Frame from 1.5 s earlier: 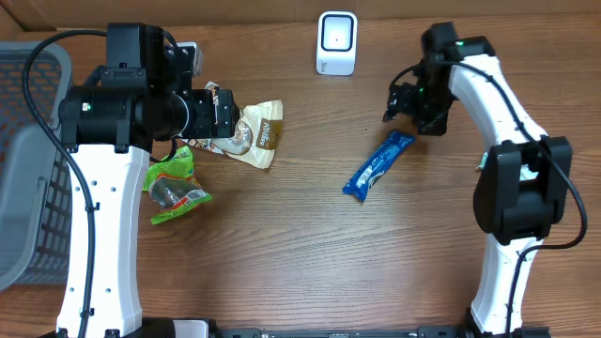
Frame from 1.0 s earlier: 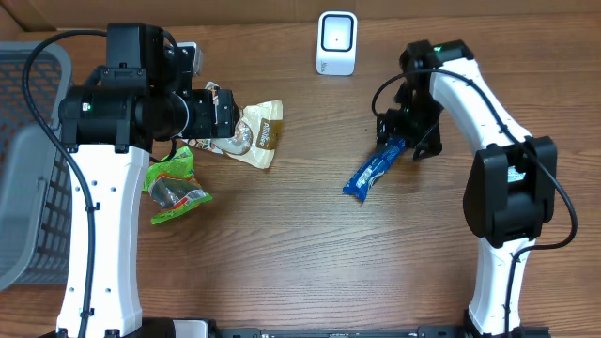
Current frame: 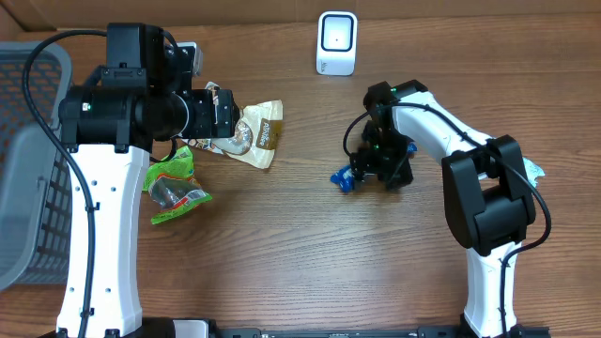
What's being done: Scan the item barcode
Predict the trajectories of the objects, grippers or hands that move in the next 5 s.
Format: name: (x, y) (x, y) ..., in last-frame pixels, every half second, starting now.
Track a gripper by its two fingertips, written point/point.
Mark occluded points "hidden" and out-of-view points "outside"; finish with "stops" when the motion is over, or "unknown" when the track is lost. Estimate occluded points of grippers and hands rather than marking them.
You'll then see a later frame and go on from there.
blue snack bar packet: (374, 164) (370, 160) (366, 156) (357, 157) (344, 162) (343, 165) (344, 165) (364, 154) (362, 153) (354, 155) (351, 155)
robot's right gripper: (352, 188)/(384, 189) (337, 160)/(368, 162) (378, 129)/(417, 131) (371, 137)/(402, 141) (368, 146)/(381, 149) (370, 142)/(390, 145) (331, 163)/(350, 144) (366, 160)/(382, 146) (357, 150)/(377, 147) (359, 148)/(383, 151) (345, 160)/(366, 161)

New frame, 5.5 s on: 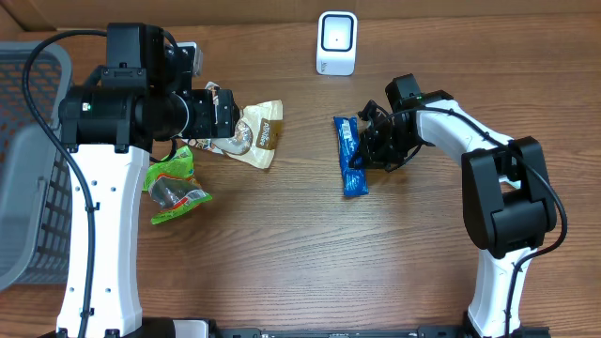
blue snack bar packet: (350, 156) (372, 117) (370, 91) (362, 74) (356, 62) (366, 41) (377, 21) (372, 28) (367, 36) (375, 29) (369, 30)
robot's right gripper: (353, 168)/(354, 168) (375, 132)/(376, 132) (372, 103)/(374, 103) (362, 88)/(363, 88) (355, 82)/(356, 82) (364, 63)/(365, 62) (382, 33)/(383, 33) (375, 36)/(375, 35) (378, 44)/(379, 44) (389, 40)/(389, 39) (383, 26)/(383, 26)

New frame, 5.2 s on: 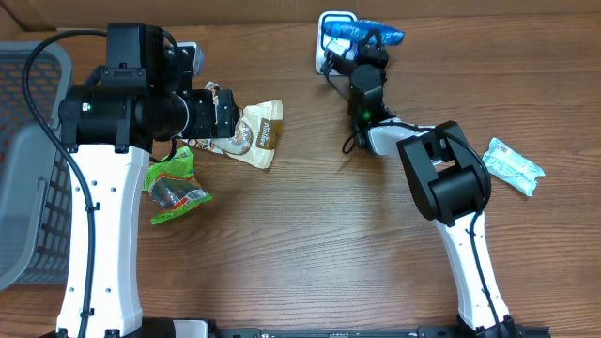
blue snack bar packet: (363, 32) (361, 30) (373, 23) (395, 12) (398, 66) (486, 115) (511, 167) stops
robot's right gripper: (374, 36)/(374, 35) (373, 31)/(373, 30) (373, 42)/(373, 41) outside (389, 90)/(390, 90) (492, 130)/(492, 131) (494, 162)/(514, 178) (473, 110)/(498, 130) (313, 86)/(337, 91) (257, 127)/(276, 131) (260, 139)/(260, 139)

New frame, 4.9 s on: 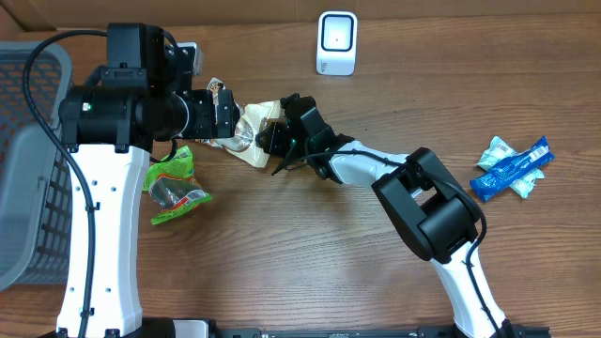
beige and brown snack pouch: (236, 128) (262, 138) (311, 155) (324, 160) stops
robot's right gripper: (260, 139)/(260, 139) (292, 154)/(292, 154) (343, 165)/(362, 167) (338, 128)/(364, 119) (316, 143)/(342, 120) (334, 117)/(360, 93) (339, 145)/(357, 131) (349, 172)/(361, 171) (365, 97)/(388, 89) (325, 122)/(342, 109) (343, 143)/(344, 143)

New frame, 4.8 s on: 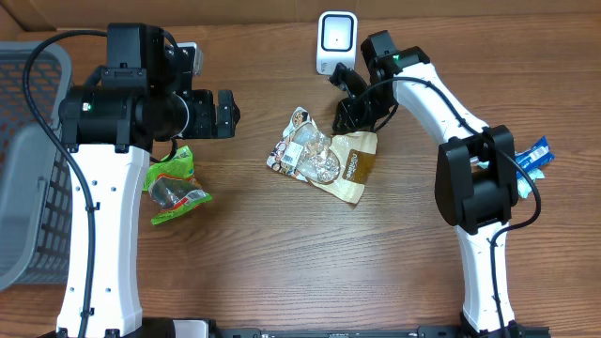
beige and brown snack pouch: (323, 160) (320, 166) (320, 169) (316, 174) (323, 153) (334, 116) (341, 93) (345, 92) hidden hidden hidden
robot's right gripper: (336, 130)/(340, 129) (347, 160)/(347, 160) (336, 144)/(363, 145) (320, 177)/(328, 177) (334, 160)/(334, 160) (340, 111)/(340, 111) (352, 99)/(353, 99) (359, 93)/(359, 93) (367, 69)/(367, 69) (390, 24)/(390, 24) (405, 9)/(405, 9)

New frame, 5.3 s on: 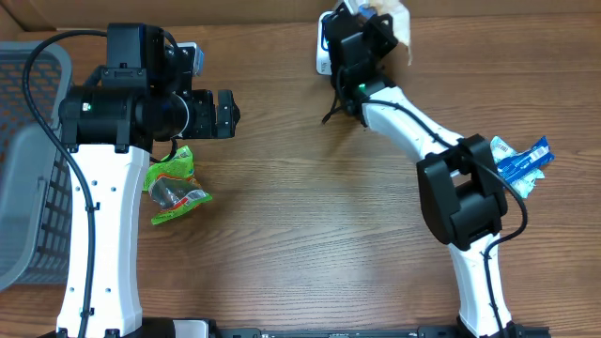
beige and brown snack pouch: (377, 13) (363, 23) (366, 24) (371, 21) (366, 22) (350, 21) (335, 41) (323, 74) (375, 91) (444, 105) (485, 113)
robot's right gripper: (386, 23)/(386, 23) (374, 24)/(374, 24) (377, 40)/(377, 40) (382, 23)/(382, 23) (372, 30)/(372, 30) (357, 31)/(357, 31) (354, 18)/(354, 18) (334, 75)/(334, 75) (337, 92)/(337, 92) (470, 93)/(470, 93) (499, 143)/(502, 145)

